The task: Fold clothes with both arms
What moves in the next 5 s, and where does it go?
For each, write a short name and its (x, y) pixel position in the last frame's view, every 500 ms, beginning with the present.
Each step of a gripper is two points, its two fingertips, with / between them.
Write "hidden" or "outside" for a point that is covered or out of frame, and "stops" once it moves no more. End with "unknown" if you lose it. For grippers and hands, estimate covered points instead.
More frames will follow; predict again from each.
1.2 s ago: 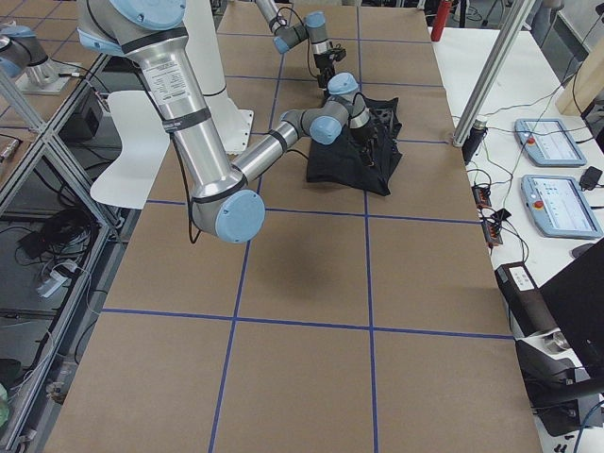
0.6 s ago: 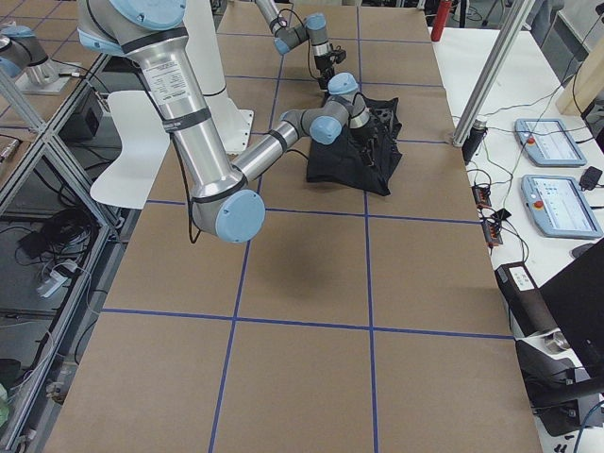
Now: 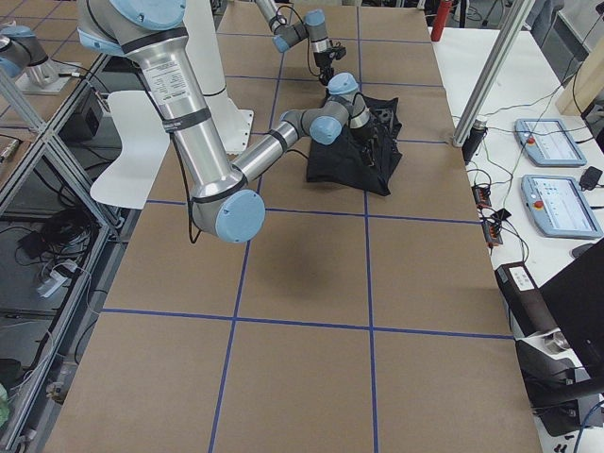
black garment: (352, 143) (361, 129) (370, 116) (379, 102) stops
robot's left gripper: (330, 94)/(330, 94) (337, 85)/(337, 85) (373, 69)/(372, 69) (409, 65)/(408, 65) (414, 49)/(406, 57) (403, 42)/(393, 51) stops
robot's right gripper: (377, 149)/(374, 168) (376, 149)/(373, 167) (373, 148)/(371, 167) (371, 146)/(369, 165) (365, 140)/(362, 158) (371, 118)/(366, 135) (372, 117)/(367, 134) (370, 125)/(365, 140) (367, 129)/(363, 141) (364, 130)/(361, 140) (362, 132)/(362, 133)

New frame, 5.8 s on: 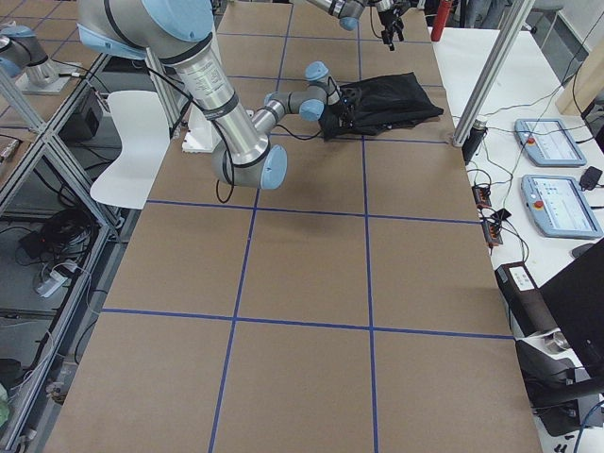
black garment: (379, 106) (368, 112) (357, 119) (352, 122) stops
robot's right gripper: (353, 128)/(353, 128) (325, 136)/(325, 136) (315, 137)/(315, 137) (329, 117)/(327, 128) (346, 106)/(343, 119) (344, 117)/(343, 127) (343, 118)/(342, 124) (341, 118)/(340, 123) (339, 120)/(339, 124) (339, 121)/(339, 121) (343, 120)/(343, 120)

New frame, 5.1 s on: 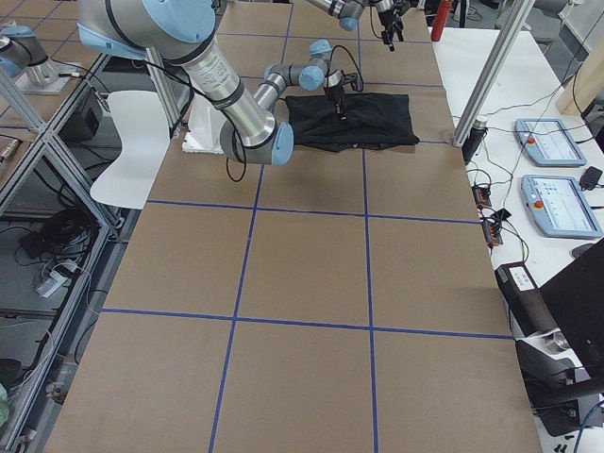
robot's right gripper: (345, 123)/(345, 123) (340, 144)/(340, 144) (336, 148)/(336, 149) (328, 125)/(328, 137) (306, 127)/(305, 139) (304, 140)/(304, 142) (304, 140)/(304, 141) (304, 138)/(304, 138) (296, 148)/(296, 148) (288, 149)/(288, 149) (311, 129)/(311, 137)

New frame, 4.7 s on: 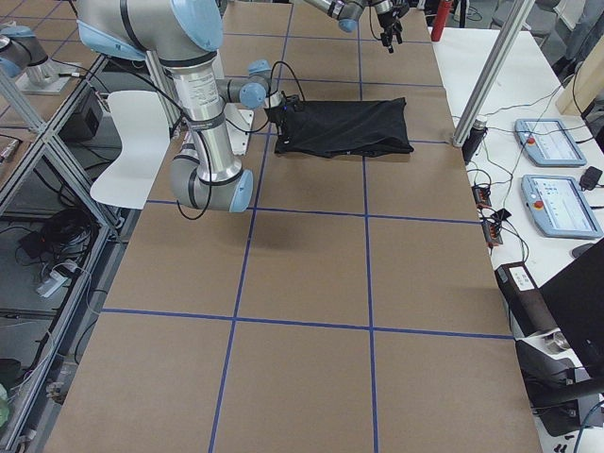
robot's left gripper: (400, 46)/(391, 54) (400, 45)/(393, 53) (383, 60)/(381, 65) (338, 85)/(338, 86) (300, 98)/(301, 101) (291, 99)/(292, 104) (289, 101)/(290, 106) stops
robot's right gripper: (293, 144)/(293, 147) (319, 121)/(318, 133) (321, 119)/(318, 134) (313, 122)/(307, 138) (308, 121)/(302, 139) (306, 123)/(302, 141) (306, 124)/(301, 142) (306, 123)/(301, 142) (306, 126)/(302, 144) (308, 136)/(303, 153) (311, 139)/(306, 155)

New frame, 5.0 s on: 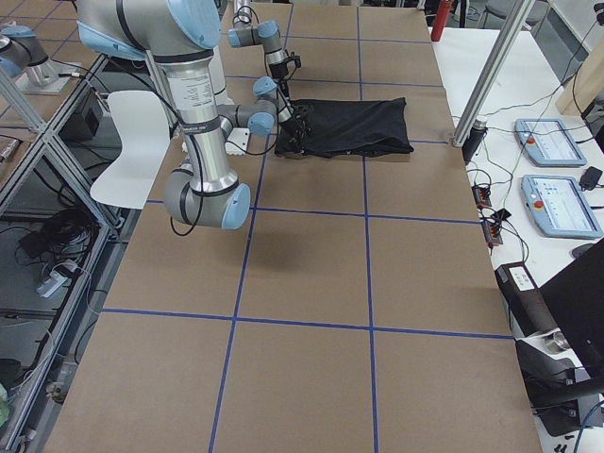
black garment: (343, 128) (343, 128) (341, 129) (337, 130) (334, 131) (328, 131) (321, 130) (322, 132) (329, 133) (337, 134) (345, 138)
robot's left gripper: (289, 106)/(289, 106) (289, 106)/(289, 106) (289, 106)/(289, 106) (289, 105)/(289, 106) (288, 102)/(288, 102) (277, 92)/(277, 92) (275, 84)/(275, 84) (298, 84)/(298, 84) (320, 82)/(320, 82) (348, 88)/(348, 88) (360, 97)/(360, 97)
robot's right gripper: (310, 139)/(306, 155) (311, 140)/(306, 155) (311, 140)/(307, 151) (310, 144)/(309, 145) (305, 141)/(304, 141) (280, 131)/(279, 132) (280, 123)/(279, 124) (295, 126)/(295, 127) (312, 132)/(311, 133) (330, 134)/(329, 135) (345, 136)/(345, 137)

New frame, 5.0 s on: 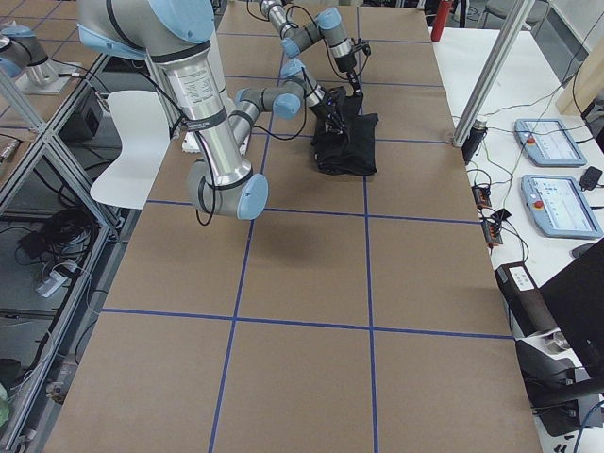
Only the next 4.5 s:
black garment: (344, 138) (349, 140) (354, 142) (356, 144) stops
robot's left gripper: (359, 96)/(359, 97) (365, 106)/(365, 106) (368, 108)/(368, 108) (372, 101)/(373, 105) (374, 75)/(371, 84) (374, 70)/(370, 79) (374, 70)/(370, 79) (374, 70)/(370, 79) (374, 67)/(370, 76) (375, 39)/(369, 51)
robot's right gripper: (344, 136)/(344, 136) (360, 141)/(360, 142) (366, 150)/(366, 151) (373, 135)/(370, 141) (359, 116)/(355, 131) (341, 125)/(339, 135) (362, 134)/(362, 135) (393, 148)/(393, 148) (405, 132)/(405, 132) (396, 131)/(398, 140)

